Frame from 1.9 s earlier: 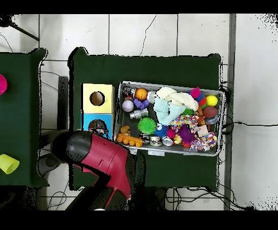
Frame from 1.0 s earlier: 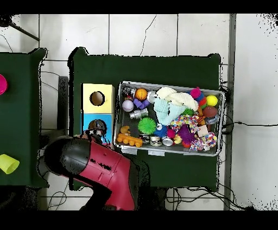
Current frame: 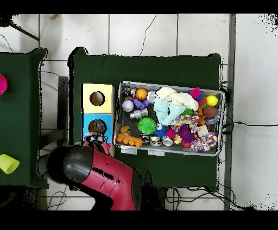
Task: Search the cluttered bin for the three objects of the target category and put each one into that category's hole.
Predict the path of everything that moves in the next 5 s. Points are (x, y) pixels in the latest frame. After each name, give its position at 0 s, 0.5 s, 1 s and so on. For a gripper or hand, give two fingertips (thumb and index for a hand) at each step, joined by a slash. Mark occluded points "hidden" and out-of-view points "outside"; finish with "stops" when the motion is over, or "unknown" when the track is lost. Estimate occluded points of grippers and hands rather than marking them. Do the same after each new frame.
blue patterned cloth: (94, 137) (94, 137) (94, 137) (94, 137) (94, 137) (94, 137) (94, 137) (94, 136) (94, 135) (95, 132) (96, 131)
lime green cup: (8, 164) (8, 164) (8, 164) (8, 164) (8, 164) (8, 164) (3, 165) hidden hidden hidden hidden
human hand: outside outside outside outside outside (0, 131)/(2, 135) (0, 160)/(5, 163) outside outside outside outside

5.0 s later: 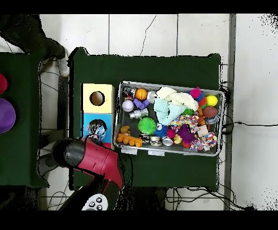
purple bowl: (3, 115) (3, 115) (3, 115) (3, 115) (3, 116) (3, 116) hidden (3, 132) stops
human hand: outside outside outside outside outside (3, 130)/(9, 133) outside (7, 141)/(12, 146) (3, 117)/(5, 122) outside outside
gripper: (101, 145)/(101, 145) (100, 145)/(100, 145) (99, 146)/(99, 146) (90, 152)/(90, 152) (87, 147)/(87, 147) (85, 140)/(85, 140) (90, 134)/(90, 134) (97, 128)/(97, 128) (98, 126)/(98, 126) (97, 121)/(97, 121) (99, 114)/(99, 114)

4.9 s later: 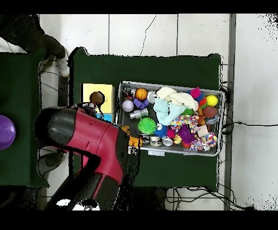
gripper: (99, 115)/(99, 115) (100, 111)/(100, 111) (99, 109)/(99, 109) (98, 104)/(98, 104) (97, 104)/(97, 104) (96, 103)/(96, 103) (98, 107)/(98, 107) (100, 114)/(100, 114) (101, 119)/(101, 119) stops

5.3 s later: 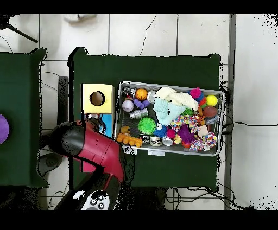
gripper: (101, 121)/(101, 121) (102, 120)/(102, 120) (102, 119)/(102, 119) (102, 119)/(102, 119) (102, 119)/(102, 119) (102, 120)/(102, 120) (103, 129)/(103, 129) (100, 133)/(100, 133) (101, 127)/(101, 127) (104, 130)/(104, 130) (100, 138)/(100, 138)

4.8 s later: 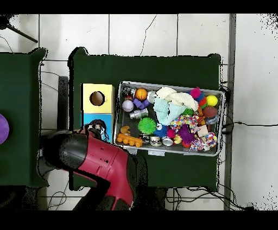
gripper: (103, 134)/(103, 134) (96, 141)/(96, 141) (92, 139)/(92, 139) (93, 129)/(93, 129) (93, 129)/(93, 129) (98, 132)/(98, 132) (99, 131)/(99, 131) (99, 129)/(99, 129) (98, 130)/(98, 130) (99, 128)/(99, 128) (101, 124)/(101, 124)

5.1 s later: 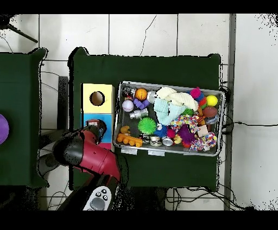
gripper: (101, 124)/(101, 124) (101, 123)/(101, 123) (100, 122)/(100, 122) (100, 128)/(100, 128) (94, 142)/(94, 142) (95, 135)/(95, 135) (90, 139)/(90, 139) (77, 148)/(77, 148) (75, 152)/(75, 152) (80, 149)/(80, 149) (83, 143)/(83, 143)

